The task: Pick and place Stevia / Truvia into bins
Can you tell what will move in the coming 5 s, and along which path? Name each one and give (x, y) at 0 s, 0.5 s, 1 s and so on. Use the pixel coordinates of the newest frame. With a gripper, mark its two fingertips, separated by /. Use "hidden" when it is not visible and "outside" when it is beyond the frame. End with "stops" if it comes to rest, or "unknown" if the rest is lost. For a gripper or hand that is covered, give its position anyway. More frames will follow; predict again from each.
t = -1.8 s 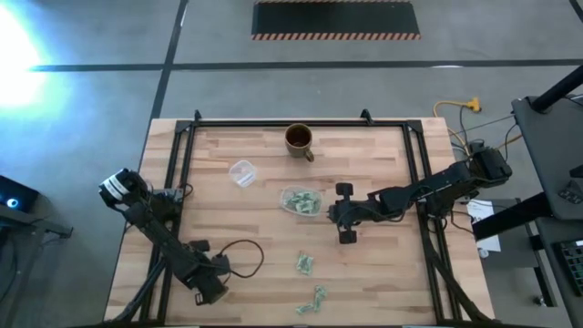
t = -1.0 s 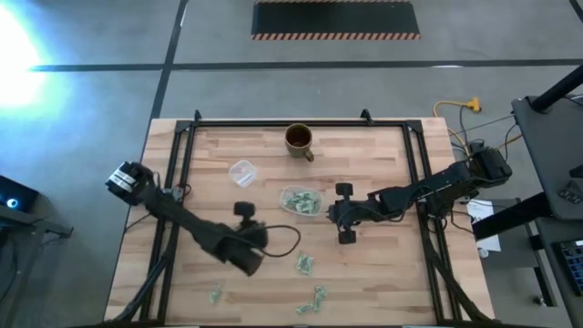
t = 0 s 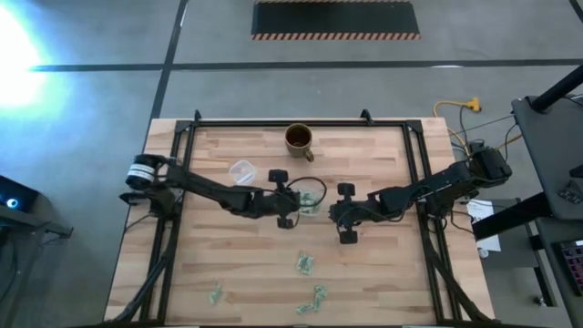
green sweetener packet: (308, 265) (308, 265) (308, 265) (308, 265) (308, 265) (308, 264) (307, 263) (307, 262) (308, 260) (312, 213) (308, 202)
robot's left gripper: (298, 193)/(298, 193) (300, 190)/(301, 195) (291, 199)/(292, 206) (269, 217)/(269, 225) (265, 232)/(265, 240) stops
robot's right gripper: (330, 216)/(330, 213) (331, 216)/(330, 213) (332, 225)/(332, 223) (326, 251)/(325, 248) (319, 266)/(317, 261) (311, 268)/(308, 259) (311, 264)/(309, 257) (311, 262)/(310, 258) (311, 258)/(311, 258) (313, 211)/(313, 211) (310, 198)/(310, 198)

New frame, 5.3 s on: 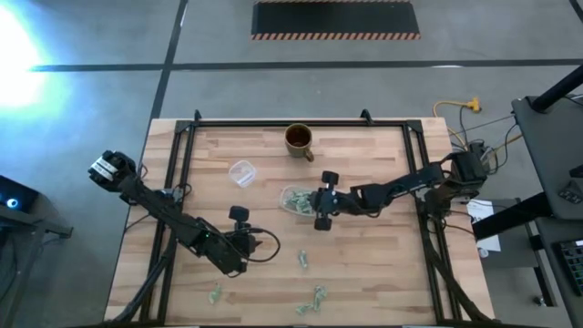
green sweetener packet: (302, 260) (302, 260) (302, 260) (302, 260) (302, 260) (302, 259) (303, 259) (300, 250) (301, 210) (300, 200) (298, 200)
robot's right gripper: (309, 199)/(309, 197) (307, 213)/(307, 204) (307, 253)/(304, 246) (304, 256)/(302, 249) (302, 256)/(301, 251) (303, 256)/(301, 250) (303, 254)/(303, 254) (297, 251)/(297, 251) (304, 196)/(304, 196) (304, 192)/(304, 192) (297, 194)/(297, 194)

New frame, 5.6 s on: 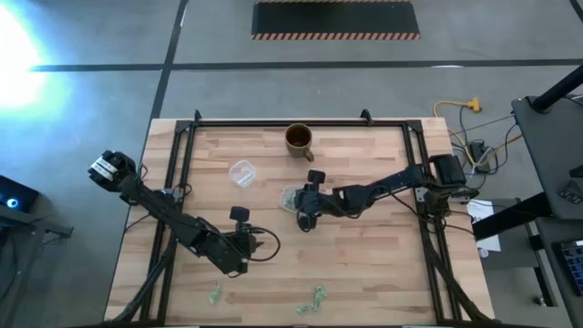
robot's left gripper: (263, 232)/(263, 240) (257, 254)/(256, 262) (237, 278)/(237, 286) (223, 288)/(223, 295) (219, 287)/(219, 295) (217, 282)/(217, 290) (219, 285)/(219, 293) (217, 287)/(217, 293) (215, 289)/(215, 289) (232, 268)/(232, 268) (269, 229)/(269, 229)
robot's right gripper: (296, 197)/(297, 191) (301, 212)/(301, 206) (314, 242)/(312, 237) (317, 242)/(315, 238) stops

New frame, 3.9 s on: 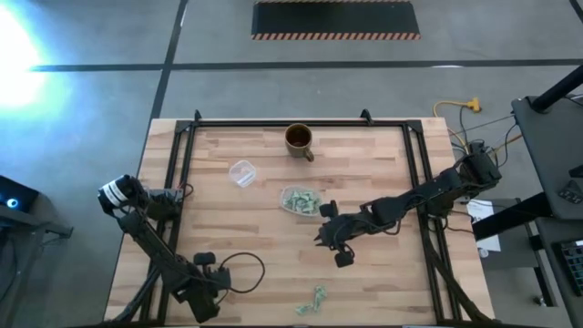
green sweetener packet: hidden hidden hidden (287, 207) hidden hidden hidden (300, 194) stops
robot's left gripper: (216, 290)/(216, 290) (225, 274)/(225, 274) (262, 235)/(262, 235) (285, 201)/(285, 201) (295, 187)/(295, 187) (301, 187)/(301, 188) (300, 184)/(302, 191) (285, 202)/(286, 212) (266, 235)/(266, 246) (265, 244)/(263, 255) (265, 245)/(264, 256)
robot's right gripper: (316, 244)/(316, 241) (316, 244)/(315, 241) (316, 244)/(315, 241) (318, 244)/(317, 241) (319, 244)/(318, 241) (320, 244)/(319, 241) (320, 244)/(319, 241) (322, 254)/(321, 251) (327, 282)/(325, 279) (325, 291)/(322, 284) (323, 294)/(321, 284)

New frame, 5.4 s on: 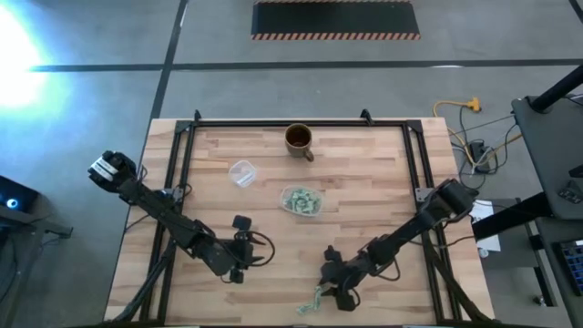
green sweetener packet: (321, 292) (320, 292) (312, 268) (311, 244) (309, 220) (308, 201) stops
robot's right gripper: (322, 294)/(320, 284) (322, 291)/(321, 290) (314, 271)/(313, 270) (303, 213)/(303, 212) (309, 200)/(309, 199) (308, 205)/(310, 196) (318, 253)/(316, 246) (320, 291)/(317, 283) (320, 306)/(316, 299) (317, 307)/(314, 301) (316, 299)/(316, 298)

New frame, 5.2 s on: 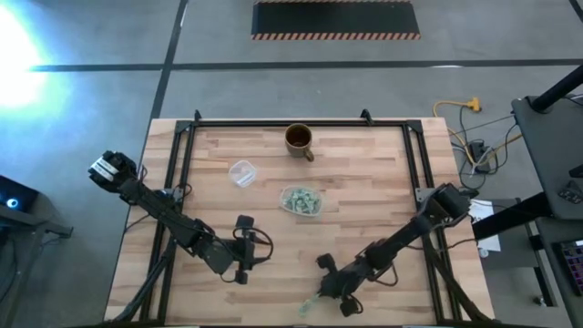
green sweetener packet: (315, 297) (316, 251) (307, 210) (304, 201) stops
robot's right gripper: (318, 295)/(318, 295) (316, 251)/(316, 251) (309, 208)/(309, 208) (307, 199)/(307, 198) (306, 203)/(307, 194) (315, 247)/(312, 239) (317, 284)/(313, 278) (311, 299)/(307, 293) (310, 308)/(306, 302) (310, 302)/(307, 298) (306, 294)/(306, 293)

